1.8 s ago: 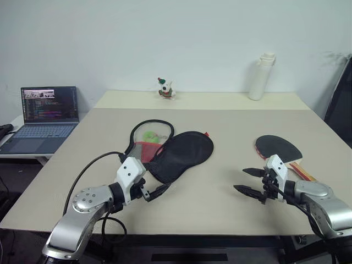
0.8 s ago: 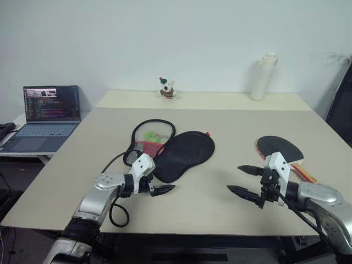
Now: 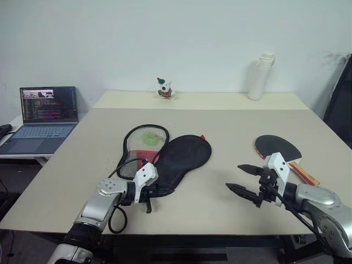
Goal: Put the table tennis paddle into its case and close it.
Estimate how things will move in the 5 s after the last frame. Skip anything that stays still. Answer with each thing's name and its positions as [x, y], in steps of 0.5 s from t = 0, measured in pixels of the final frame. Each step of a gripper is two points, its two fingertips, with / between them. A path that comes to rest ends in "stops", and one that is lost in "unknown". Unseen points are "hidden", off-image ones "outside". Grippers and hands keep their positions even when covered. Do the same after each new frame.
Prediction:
black and red paddle case: [163, 157] [181, 153] [184, 153] [187, 152] [186, 152] [185, 152] [193, 152] [207, 155] stops
green plush zipper charm: [150, 139] [159, 137] [162, 138] [165, 138] [164, 139] [162, 139] [170, 139] [183, 141] stops
left gripper: [174, 191]/[173, 189] [205, 178]/[202, 175] [190, 174]/[185, 167] [175, 171]/[168, 159] [162, 166]/[155, 156] [161, 166]/[154, 155] [169, 172]/[164, 159] [180, 180]/[178, 164] [181, 182]/[179, 166] [185, 178]/[182, 162] [186, 177]/[182, 161]
right gripper: [225, 184]/[237, 166] [227, 182]/[239, 164] [223, 171]/[236, 159] [220, 160]/[234, 153] [205, 164]/[219, 158] [205, 165]/[211, 161] [218, 165]/[220, 162] [234, 166]/[236, 163] [246, 159]/[257, 154] [271, 158]/[286, 152] [279, 161]/[291, 156]

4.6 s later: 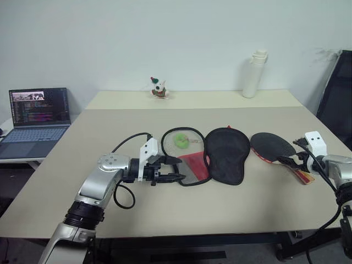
table tennis paddle: [279, 154] [279, 154] [279, 154] [268, 149] [240, 138] [223, 138] [226, 144] [227, 148] [227, 150] [227, 150] [230, 150]
left gripper: [186, 177]/[183, 161] [185, 177]/[182, 161] [185, 177]/[182, 161] [183, 177]/[180, 161] [179, 178]/[175, 162] [178, 179]/[174, 163] [178, 180]/[175, 164] [177, 178]/[174, 163] [175, 173]/[171, 158] [162, 156]/[160, 155] [170, 158]/[168, 156]
right gripper: [277, 158]/[292, 152] [280, 161]/[290, 156] [283, 165]/[289, 161] [273, 162]/[277, 158] [242, 152]/[247, 149] [223, 152]/[229, 149] [223, 158]/[229, 155] [218, 157]/[229, 153] [212, 153]/[228, 148] [222, 164]/[239, 155] [223, 161]/[241, 151]

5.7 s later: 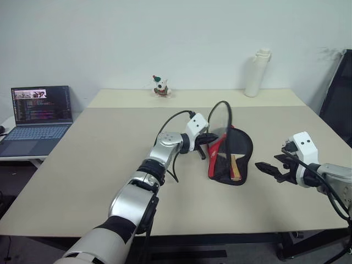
black and red paddle case: [229, 150] [227, 154] [226, 153] [225, 153] [220, 152] [194, 160] [189, 174] [192, 186] [190, 188] [196, 189] [196, 189]
table tennis paddle: [230, 150] [229, 150] [228, 150] [227, 150] [221, 149] [195, 156] [190, 170] [193, 180] [192, 182] [197, 183] [197, 183]
green plush zipper charm: hidden hidden [181, 140] [180, 140] [176, 141] [162, 142] [160, 147] [161, 152] [161, 152] [167, 151] [167, 151]
left gripper: [219, 137]/[217, 135] [211, 138]/[210, 137] [195, 140]/[193, 138] [186, 143]/[184, 142] [179, 151]/[178, 150] [171, 179]/[169, 177] [170, 189]/[169, 188] [170, 193]/[169, 191] [170, 193]/[169, 191] [169, 194]/[168, 192] [166, 174]/[159, 168]
right gripper: [255, 163]/[273, 156] [251, 158]/[270, 154] [238, 154]/[255, 153] [232, 157]/[243, 156] [227, 159]/[230, 157] [200, 165]/[203, 163] [198, 179]/[200, 177] [202, 191]/[204, 189] [199, 194]/[201, 191] [205, 200]/[211, 196] [197, 186]/[212, 177]

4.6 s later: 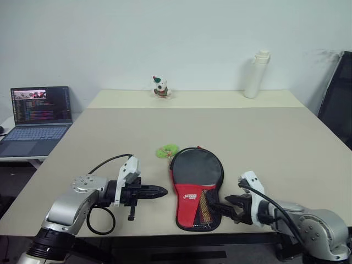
green plush zipper charm: [167, 151] [167, 151] [166, 151] [165, 150] [165, 150] [169, 145] [182, 139] [195, 141] hidden [222, 151] [221, 152]
left gripper: [168, 193]/[167, 191] [166, 170]/[157, 163] [167, 155]/[153, 146] [171, 154]/[157, 147] [170, 154]/[161, 149] [171, 149]/[168, 147] [183, 141]/[180, 139] [203, 143]/[200, 141] [219, 146]/[218, 144] [224, 145]/[215, 129] [204, 141]/[196, 132]
right gripper: [209, 205]/[224, 198] [194, 181]/[209, 172] [184, 167]/[199, 156] [182, 167]/[198, 157] [180, 171]/[195, 160] [180, 176]/[194, 164] [179, 180]/[192, 169] [176, 187]/[188, 174] [176, 188]/[188, 176] [177, 188]/[190, 176] [195, 172]/[210, 162]

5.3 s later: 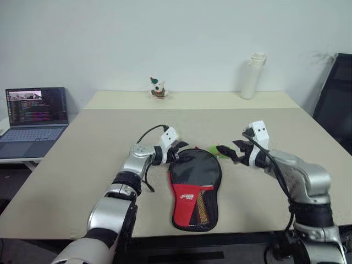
green plush zipper charm: [220, 152] [219, 152] [227, 158] [235, 164] [237, 180] [232, 208] [228, 235] [222, 256] [216, 255] [212, 237] [214, 238]
left gripper: [190, 158]/[189, 144] [202, 174]/[196, 159] [204, 175]/[198, 160] [206, 176]/[200, 161] [209, 177]/[203, 161] [211, 178]/[205, 162] [213, 179]/[207, 163] [214, 179]/[208, 163] [215, 179]/[208, 163] [208, 181]/[202, 164] [184, 174]/[175, 159]
right gripper: [216, 146]/[233, 141] [215, 148]/[227, 143] [225, 155]/[233, 151] [235, 161]/[239, 159] [239, 179]/[241, 177] [235, 207]/[237, 205] [231, 235]/[233, 233] [225, 258]/[228, 255] [222, 258]/[230, 248] [224, 187]/[232, 176] [234, 170]/[241, 161]

